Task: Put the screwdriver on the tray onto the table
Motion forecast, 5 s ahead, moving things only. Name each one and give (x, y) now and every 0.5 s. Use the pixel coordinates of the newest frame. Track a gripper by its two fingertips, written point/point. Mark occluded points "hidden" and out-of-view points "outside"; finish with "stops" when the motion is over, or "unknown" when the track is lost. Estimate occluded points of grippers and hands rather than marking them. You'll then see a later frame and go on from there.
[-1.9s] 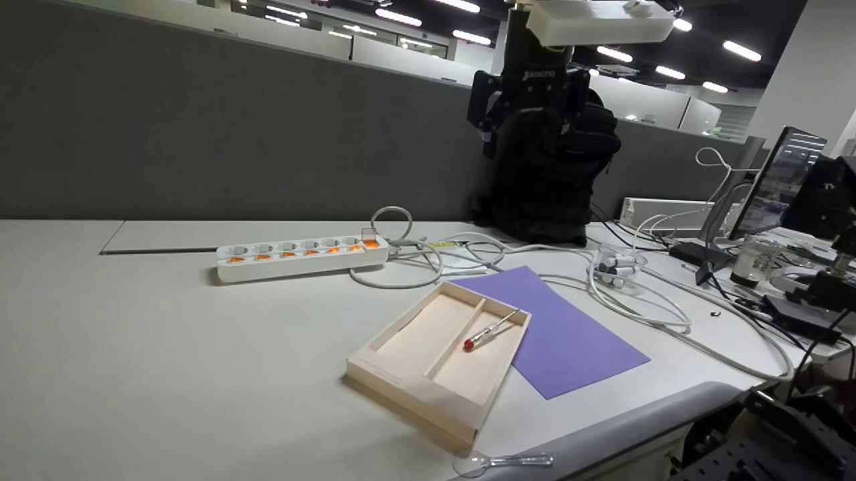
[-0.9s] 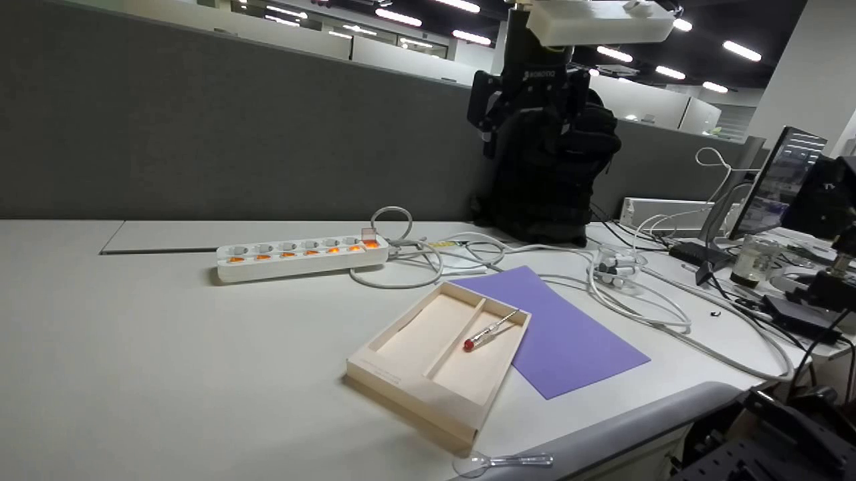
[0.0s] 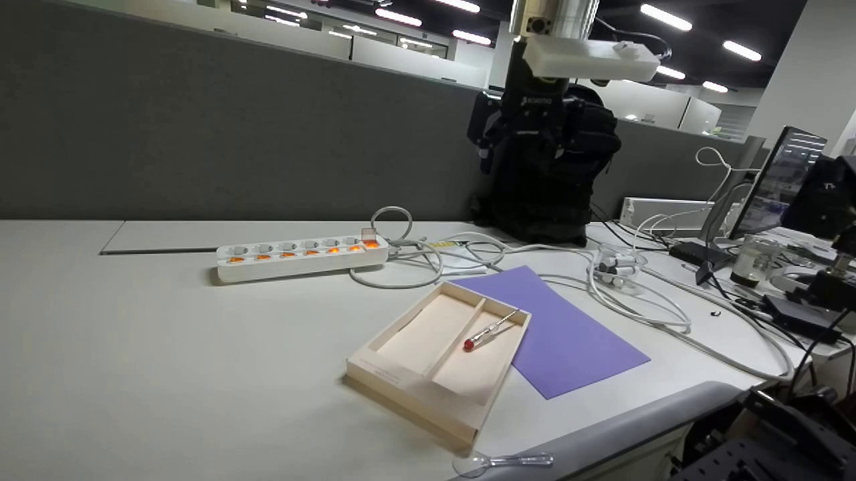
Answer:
gripper: (541, 171)/(487, 172) (540, 225)/(488, 225) (540, 239)/(489, 241) (545, 253)/(495, 257) (534, 285)/(486, 290) (523, 302)/(477, 309) (520, 308)/(475, 315) (521, 314)/(480, 320) (508, 319)/(489, 321) (500, 317)/(496, 318) (513, 314)/(485, 317)

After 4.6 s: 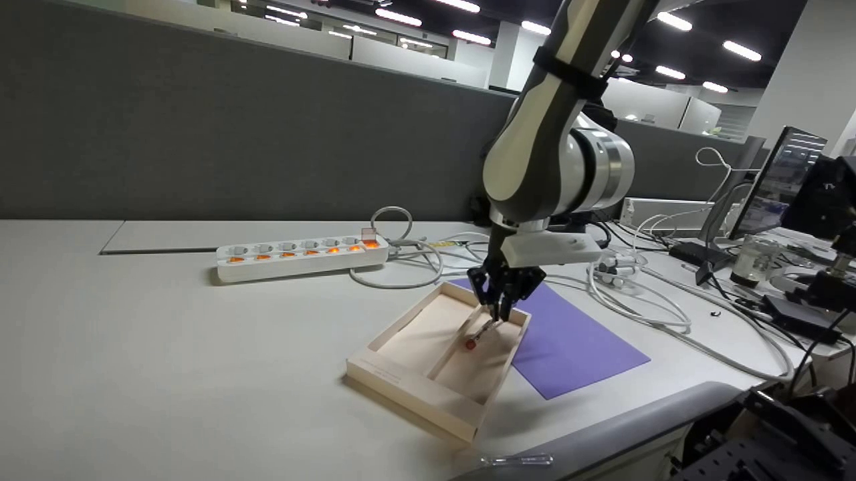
clear screwdriver with red cap: (484, 330) (473, 333) (465, 333) (456, 333) (445, 339) stops
wooden tray: (441, 355) (441, 355) (433, 357) (423, 359) (419, 370) (427, 381) (427, 381) (426, 381) (425, 381) (424, 380) (417, 373)
gripper: (502, 317)/(494, 318) (515, 315)/(483, 317) (516, 313)/(471, 317) (504, 313)/(469, 317) (490, 318)/(469, 321) (479, 297)/(439, 308) (482, 305)/(451, 326) (479, 298)/(459, 327) (467, 311)/(444, 339) (470, 315)/(443, 342) (476, 323)/(438, 340)

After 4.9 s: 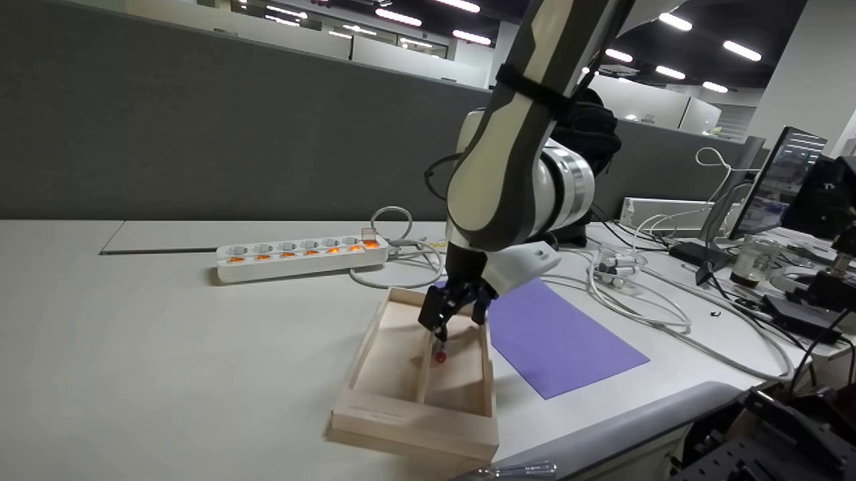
wooden tray: (420, 375) (410, 367) (409, 362) (409, 358) (406, 354) (400, 354) (397, 357) (397, 356) (392, 349) stops
gripper: (475, 321)/(440, 342) (479, 326)/(437, 337) (488, 333)/(443, 340) (493, 340)/(443, 337) (492, 339)/(442, 335) (482, 343)/(431, 335) (485, 340)/(434, 338) (488, 339)/(440, 343) (474, 331)/(428, 336) (463, 324)/(418, 331) (469, 326)/(427, 335)

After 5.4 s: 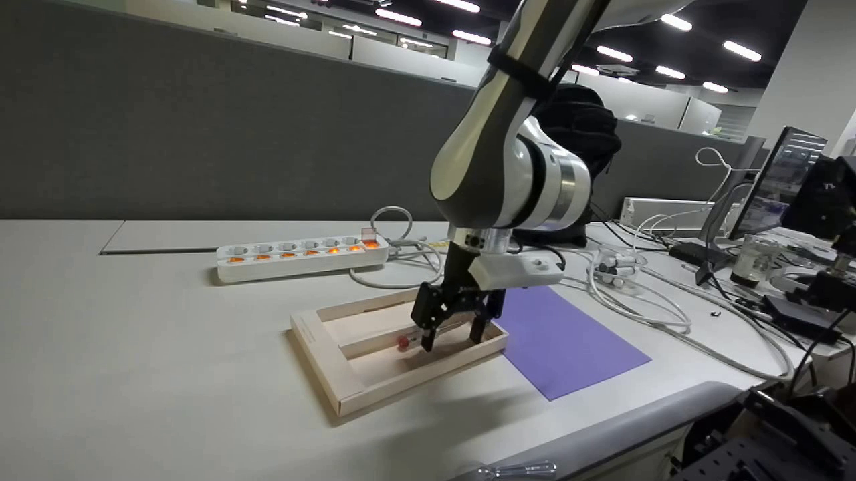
clear screwdriver with red cap: (428, 335) (428, 335) (428, 335) (427, 333) (424, 333) (421, 345) (430, 363) (448, 377) (454, 385) (461, 393) (465, 398)
wooden tray: (392, 349) (392, 349) (392, 349) (391, 346) (389, 345) (381, 362) (382, 389) (397, 400) (400, 402) stops
gripper: (473, 339)/(429, 347) (469, 341)/(425, 347) (473, 312)/(435, 326) (470, 304)/(436, 324) (470, 305)/(435, 326) (462, 316)/(430, 339) (464, 331)/(437, 360) (489, 344)/(475, 376) (497, 317)/(487, 343) (463, 320)/(440, 344) (454, 321)/(421, 348)

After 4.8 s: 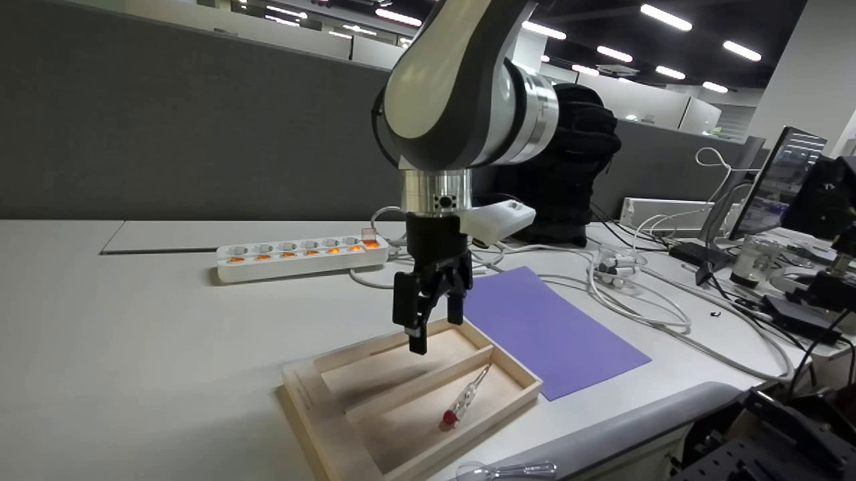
clear screwdriver with red cap: (465, 398) (465, 398) (465, 398) (465, 398) (465, 398) (465, 398) (465, 398) (465, 398) (462, 396) (459, 394) (464, 374)
gripper: (453, 322)/(420, 349) (448, 331)/(416, 365) (454, 347)/(416, 393) (467, 354)/(428, 401) (470, 352)/(431, 398) (488, 349)/(446, 388) (493, 367)/(449, 402) (490, 372)/(445, 404) (481, 379)/(436, 410) (474, 386)/(438, 409) (459, 392)/(446, 399)

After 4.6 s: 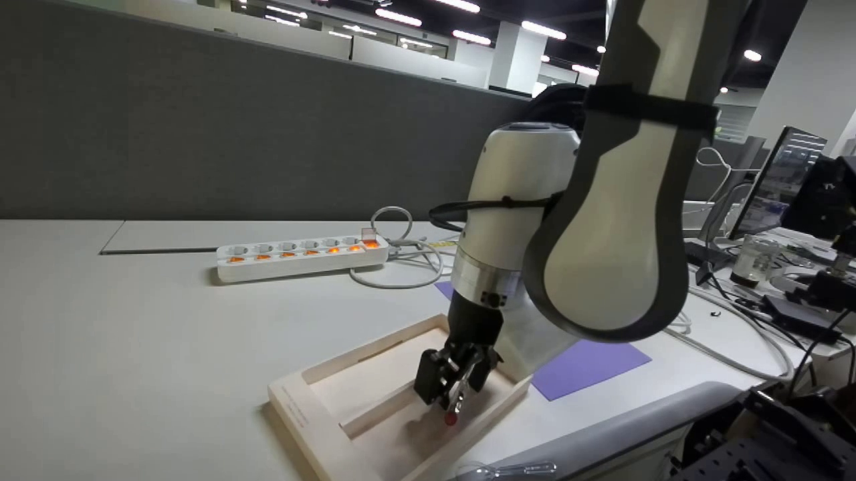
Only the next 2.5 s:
clear screwdriver with red cap: (459, 394) (465, 369) (471, 343) (473, 325) (469, 324) (464, 322)
wooden tray: (397, 406) (400, 412) (403, 417) stops
gripper: (472, 386)/(440, 406) (456, 392)/(449, 397) (457, 368)/(453, 371) (468, 323)/(464, 326) (516, 277)/(512, 278) (553, 262)/(549, 264)

